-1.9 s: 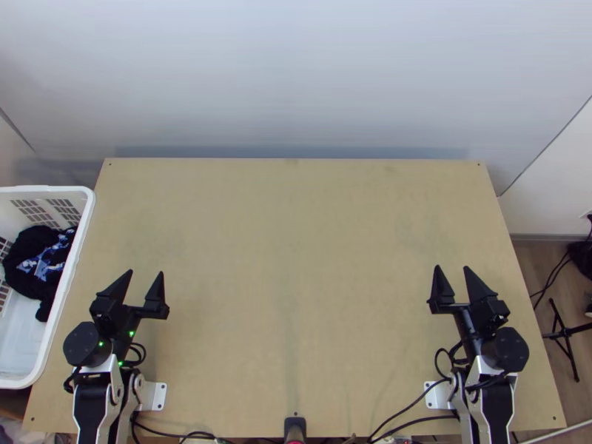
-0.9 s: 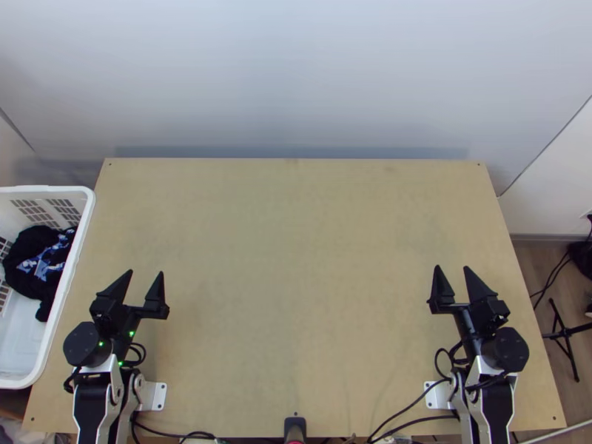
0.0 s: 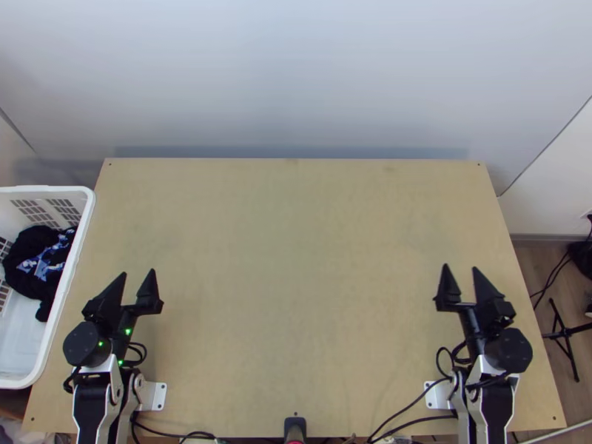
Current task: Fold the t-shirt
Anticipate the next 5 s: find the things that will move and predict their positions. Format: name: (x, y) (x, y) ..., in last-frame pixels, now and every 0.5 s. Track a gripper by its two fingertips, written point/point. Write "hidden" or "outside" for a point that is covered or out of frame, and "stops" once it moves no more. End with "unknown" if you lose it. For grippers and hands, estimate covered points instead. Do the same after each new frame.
robot's left gripper: (131, 275)/(160, 273) (124, 274)/(157, 273) (129, 274)/(163, 276) (113, 241)/(150, 244) (113, 193)/(150, 195) (130, 170)/(165, 171) (90, 184)/(125, 179) (23, 231)/(57, 220) (16, 267)/(47, 254) (31, 268)/(57, 254) (43, 258)/(64, 243)
robot's right gripper: (444, 263)/(475, 267) (461, 265)/(498, 270) (434, 272)/(470, 267) (436, 237)/(472, 232) (414, 192)/(450, 184) (413, 145)/(446, 145) (385, 138)/(411, 139) (352, 161)/(379, 155) (330, 165)/(360, 155) (317, 169)/(348, 157) (307, 179)/(338, 166)

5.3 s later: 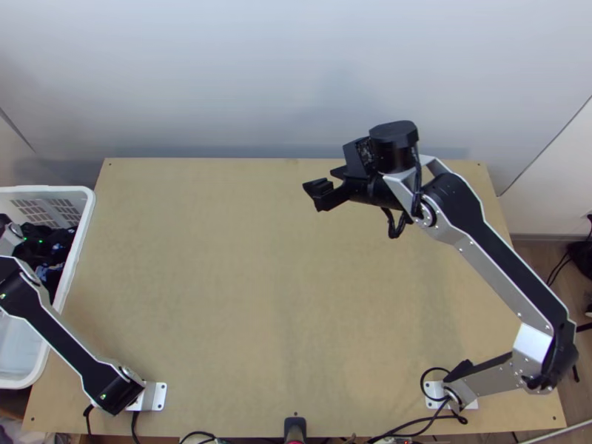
black printed t-shirt: (41, 265) (41, 264) (39, 262) (32, 237) (42, 200) (120, 178) (220, 173) (257, 189) (294, 205) stops
robot's left gripper: (51, 254)/(71, 240) (72, 245)/(78, 241) (44, 233)/(44, 233) outside outside (60, 78)/(60, 78) (198, 77)/(198, 77) (307, 111)/(307, 111) (270, 126)/(277, 125) (200, 157)/(228, 152) (183, 201)/(211, 199)
robot's right gripper: (300, 184)/(331, 170) (292, 189)/(322, 173) (293, 190)/(324, 174) (295, 189)/(326, 172) (311, 192)/(343, 175) (346, 214)/(378, 199) (380, 247)/(411, 236) (401, 268)/(430, 260) (403, 273)/(433, 267) (395, 273)/(423, 267) (374, 265)/(400, 261)

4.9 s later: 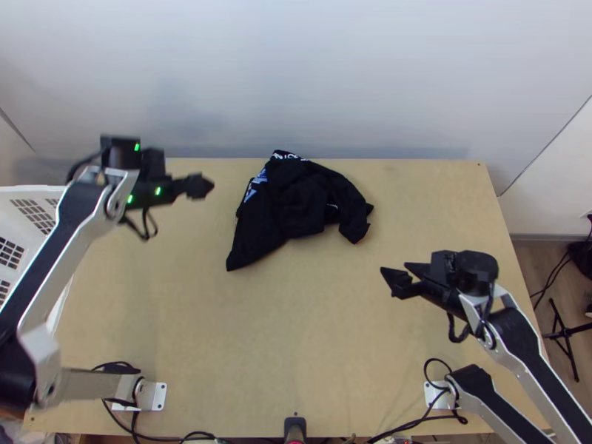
black printed t-shirt: (293, 205) (293, 205) (293, 205) (293, 205) (293, 206) (295, 206) (297, 206) (307, 191) (317, 184) (323, 183) (327, 184)
robot's left gripper: (187, 186)/(215, 183) (174, 236)/(202, 237) (161, 263)/(188, 260) (155, 273)/(183, 269) (155, 276)/(182, 272) (157, 275)/(184, 271) (179, 284)/(205, 286) (210, 276)/(235, 287) (242, 284)/(265, 303) (282, 276)/(306, 297) (298, 270)/(322, 292)
robot's right gripper: (379, 267)/(406, 263) (345, 260)/(369, 259) (322, 242)/(345, 243) (309, 221)/(331, 224) (305, 220)/(323, 221) (310, 225)/(311, 225) (301, 179)/(301, 178) (316, 101)/(316, 101) (332, 69)/(332, 69) (347, 72)/(347, 72) (364, 70)/(364, 70)

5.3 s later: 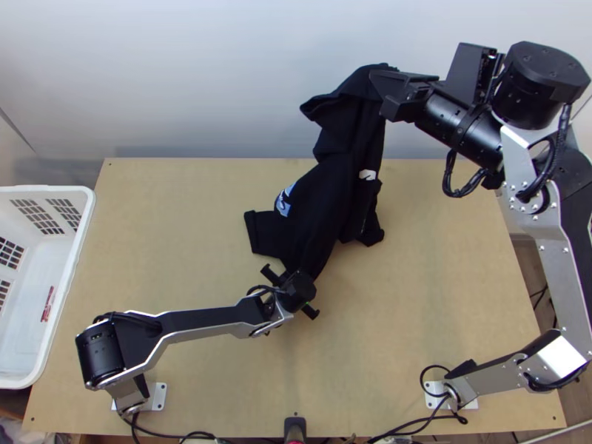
black printed t-shirt: (329, 184) (338, 170) (336, 150) (323, 135) (316, 115) (300, 92) (295, 119) (326, 220) (310, 254) (293, 258) (283, 257)
robot's left gripper: (303, 275)/(307, 279) (274, 234)/(274, 234) (157, 139)/(157, 139) (121, 93)/(121, 93) (129, 56)/(129, 56) (112, 16)/(113, 16) (141, 64)/(141, 64) (224, 246)/(224, 246) (225, 305)/(225, 306) (202, 295)/(202, 295) (172, 288)/(188, 295)
robot's right gripper: (369, 66)/(370, 66) (402, 49)/(402, 49) outside outside outside outside (473, 9)/(473, 10) (454, 112)/(455, 112) (399, 172)/(399, 172) (329, 188)/(329, 188) (307, 202)/(308, 202)

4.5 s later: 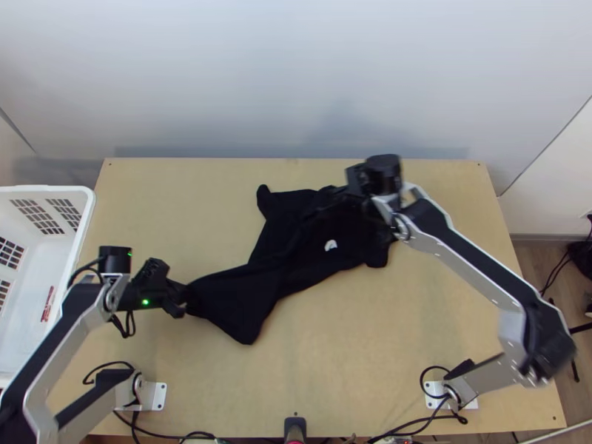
black printed t-shirt: (291, 258) (283, 257) (284, 258) (286, 258) (287, 258) (288, 257) (289, 257) (289, 256) (291, 250) (291, 234) (298, 195)
robot's left gripper: (200, 294)/(200, 294) (171, 288)/(188, 295) (157, 294)/(177, 302) (181, 313)/(199, 337) (218, 317)/(228, 350) (232, 300)/(246, 331) (233, 318)/(238, 353) (239, 320)/(242, 340) (231, 313)/(231, 313) (197, 248)/(197, 248) (125, 146)/(125, 146)
robot's right gripper: (325, 190)/(326, 189) (308, 202)/(308, 201) (329, 194)/(330, 194) (347, 201)/(347, 201) (351, 207)/(351, 206) (364, 202)/(364, 202) (367, 200)/(368, 200) (368, 198)/(368, 198) (368, 194)/(369, 194) (393, 167)/(394, 167) (487, 80)/(487, 81)

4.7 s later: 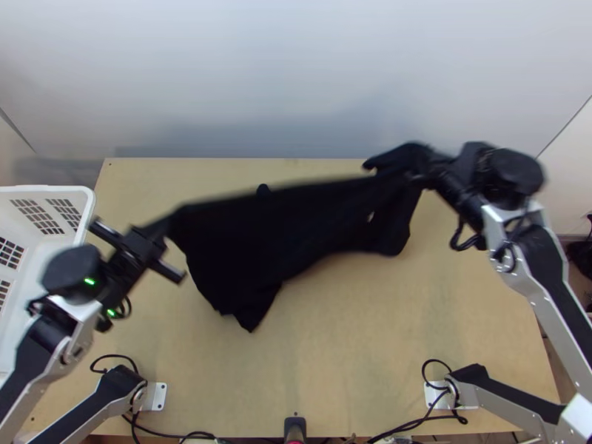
black printed t-shirt: (291, 228) (301, 179) (310, 129) (319, 79) (328, 74) (315, 228) (305, 299) (301, 288) (307, 267) (313, 246) (314, 259)
robot's left gripper: (173, 214)/(173, 214) (104, 109)/(104, 109) (94, 15)/(94, 15) outside outside outside (77, 215)/(77, 215) (139, 175)/(139, 175) (167, 136)/(167, 136) (182, 156)/(182, 156) (190, 189)/(190, 189)
robot's right gripper: (416, 145)/(417, 145) (519, 50)/(520, 50) outside outside outside outside (521, 222)/(521, 222) (447, 192)/(448, 192) (428, 135)/(428, 135) (425, 147)/(425, 147) (432, 191)/(432, 191)

